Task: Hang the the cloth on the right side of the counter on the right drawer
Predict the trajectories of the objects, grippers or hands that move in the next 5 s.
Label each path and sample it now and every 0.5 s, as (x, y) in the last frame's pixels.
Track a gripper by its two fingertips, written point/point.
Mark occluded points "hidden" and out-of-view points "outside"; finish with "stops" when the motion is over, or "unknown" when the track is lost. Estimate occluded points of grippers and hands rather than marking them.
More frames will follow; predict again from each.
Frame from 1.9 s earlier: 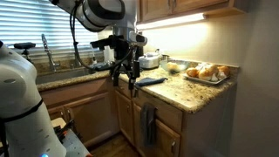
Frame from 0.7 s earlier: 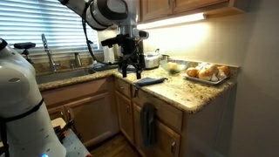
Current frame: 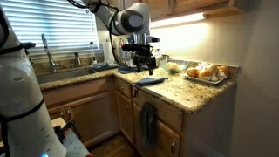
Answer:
blue cloth: (150, 82) (150, 82) (150, 82) (150, 82) (150, 82) (150, 82) (150, 82) (150, 82) (149, 81) (143, 80) (137, 81)
gripper: (151, 75)/(140, 73) (153, 76)/(142, 73) (151, 78)/(141, 75) (152, 81)/(144, 77) (158, 80)/(149, 76) (162, 80)/(154, 77) (163, 81)/(156, 78) (162, 82)/(158, 80) (159, 80)/(158, 80) (155, 74)/(154, 74) (144, 70)/(143, 69)

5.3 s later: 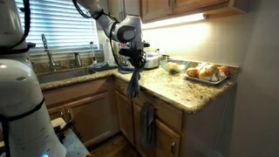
blue cloth: (134, 85) (132, 85) (130, 86) (124, 89) (116, 95) (117, 102) (117, 105) (116, 107) (118, 110) (123, 113) (124, 113)
gripper: (138, 72)/(137, 71) (136, 74)/(135, 73) (135, 74)/(134, 74) (127, 76)/(126, 76) (121, 83)/(120, 82) (122, 90)/(121, 89) (122, 92)/(121, 91) (121, 94)/(120, 94) (122, 97)/(121, 97) (127, 101)/(126, 101) (128, 100)/(127, 100)

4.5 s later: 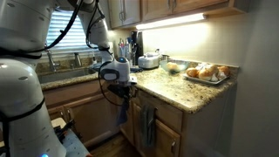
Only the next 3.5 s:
blue cloth: (123, 113) (124, 113) (125, 113) (126, 114) (129, 117) (134, 115) stops
gripper: (127, 101)/(126, 101) (128, 100)/(127, 100) (129, 102)/(128, 102) (131, 103)/(130, 102) (131, 106)/(130, 106) (133, 108)/(129, 104) (130, 108)/(122, 103) (126, 102)/(117, 98)

